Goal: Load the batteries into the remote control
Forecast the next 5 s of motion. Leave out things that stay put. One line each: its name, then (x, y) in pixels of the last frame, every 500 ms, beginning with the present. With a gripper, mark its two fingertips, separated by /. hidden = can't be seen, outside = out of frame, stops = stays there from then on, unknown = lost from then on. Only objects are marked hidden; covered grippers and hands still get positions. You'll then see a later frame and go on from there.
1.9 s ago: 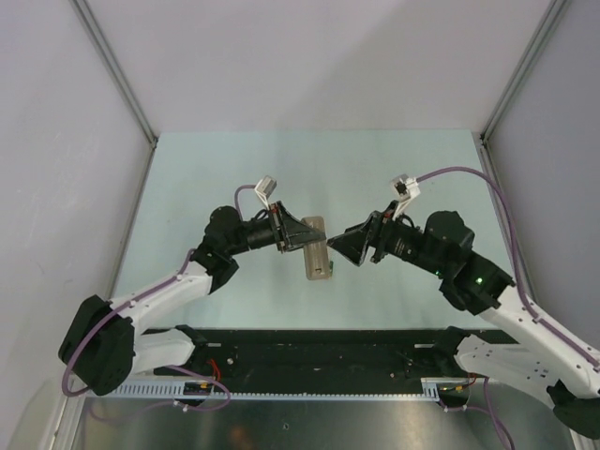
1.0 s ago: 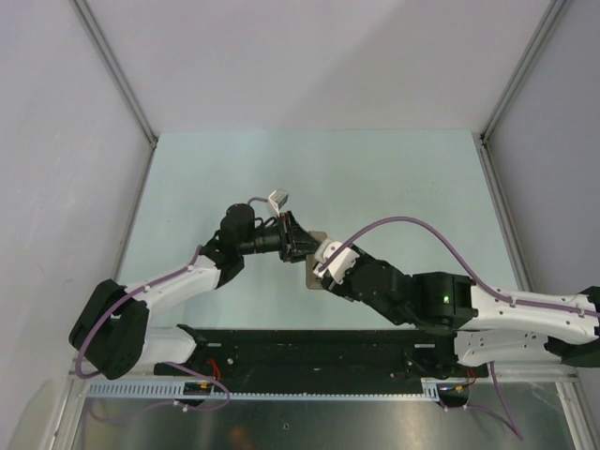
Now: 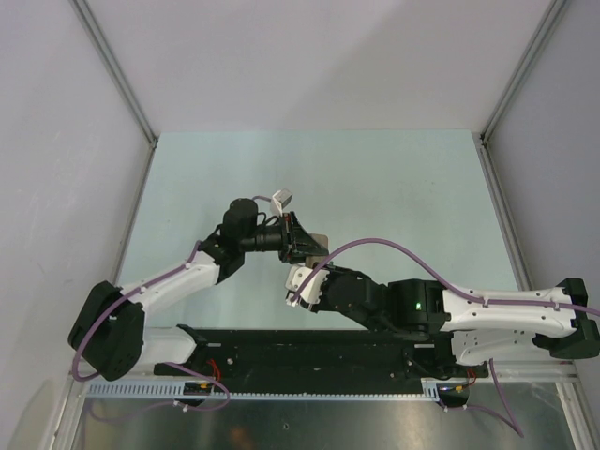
beige remote control: (316, 262) (316, 262) (315, 261) (317, 265) (318, 264) (318, 256) (318, 248) (315, 239) (302, 224) (288, 214) (282, 214)
robot's left gripper: (326, 255)/(328, 252) (326, 255)/(328, 252) (325, 254)/(328, 251) (328, 256)/(330, 253) (329, 259)/(331, 256) (326, 247)/(329, 244) (324, 237)/(327, 234) (322, 230)/(325, 228) (303, 211)/(306, 210) (287, 202)/(291, 201) (280, 200)/(284, 200)
robot's right gripper: (314, 282)/(318, 268) (315, 282)/(319, 269) (316, 279)/(319, 268) (319, 268)/(323, 257) (316, 274)/(325, 254) (326, 257)/(336, 246) (323, 261)/(332, 254) (313, 269)/(325, 263) (315, 256)/(329, 255) (314, 223)/(325, 231) (303, 218)/(311, 227)

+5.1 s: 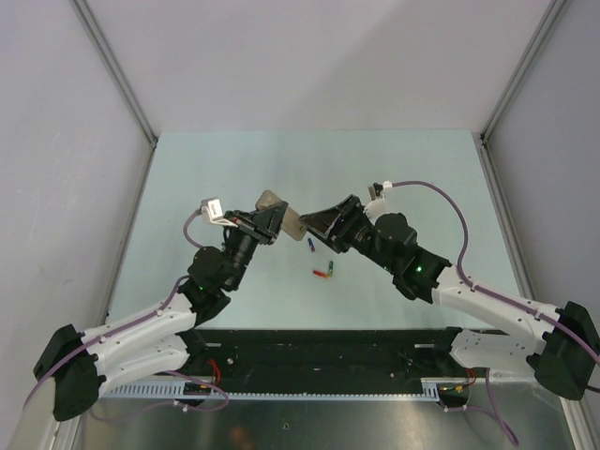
beige remote control: (281, 215) (280, 215) (279, 216) (278, 217) (278, 217) (279, 217) (277, 218) (271, 217) (268, 216) stops
robot's left gripper: (279, 202)/(284, 201) (279, 202)/(283, 202) (277, 203)/(282, 202) (277, 204)/(282, 203) (277, 204)/(283, 204) (279, 205)/(284, 205) (277, 205)/(283, 204) (269, 205)/(274, 204) (265, 204)/(268, 202) stops
robot's right gripper: (301, 217)/(309, 226) (298, 218)/(305, 228) (295, 220)/(303, 229) (294, 221)/(303, 230) (294, 220)/(302, 230) (293, 220)/(301, 229) (291, 220)/(299, 229) (285, 219)/(292, 227) (283, 216)/(289, 223) stops

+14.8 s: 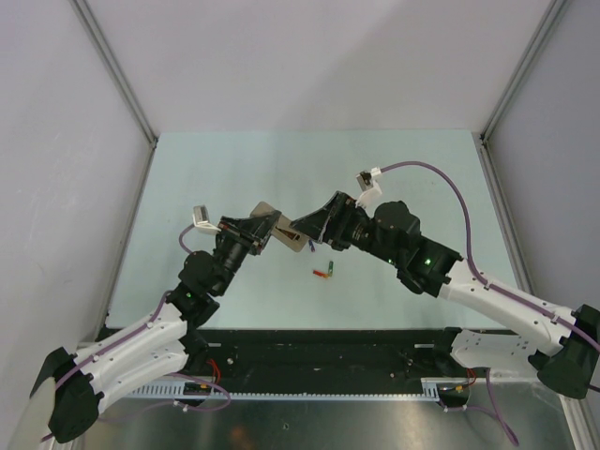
beige remote control: (279, 226) (278, 226) (277, 226) (276, 226) (276, 227) (278, 228) (288, 236) stops
robot's left gripper: (278, 214)/(278, 211) (277, 214)/(277, 211) (277, 214)/(277, 211) (276, 213)/(276, 210) (275, 214)/(275, 211) (275, 214)/(275, 212) (288, 224)/(289, 220) (292, 226)/(292, 222) stops
robot's right gripper: (291, 224)/(306, 229) (289, 226)/(306, 231) (287, 226)/(304, 231) (282, 233)/(299, 236) (283, 233)/(302, 237) (289, 235)/(309, 238) (294, 220)/(317, 211) (303, 245)/(322, 232) (298, 256)/(315, 243) (300, 254)/(312, 245) (304, 251)/(307, 248)

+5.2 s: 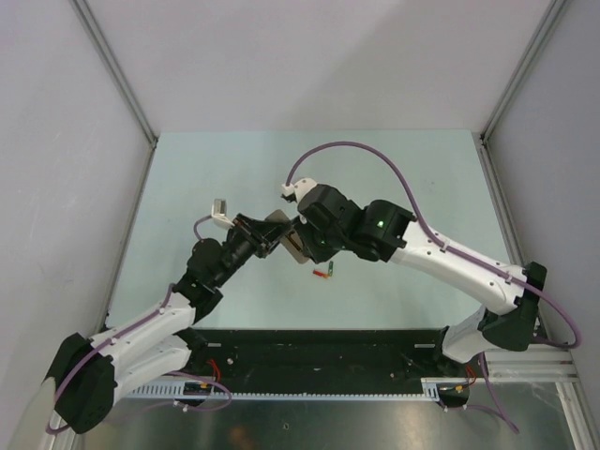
beige remote control: (289, 236) (287, 239) (289, 263) (289, 264) (285, 264) stops
robot's left gripper: (290, 223)/(291, 220) (287, 226)/(288, 223) (295, 251)/(297, 250) (295, 251)/(296, 251) (295, 251)/(297, 251) (285, 250)/(286, 251) stops
robot's right gripper: (309, 249)/(313, 246) (356, 230)/(361, 230) (368, 228)/(373, 228) (373, 231)/(378, 230) (366, 231)/(381, 229) (316, 236)/(324, 234) (309, 239)/(321, 236) (314, 228)/(324, 226) (310, 235)/(320, 232) (322, 241)/(332, 238) (334, 256)/(344, 255)

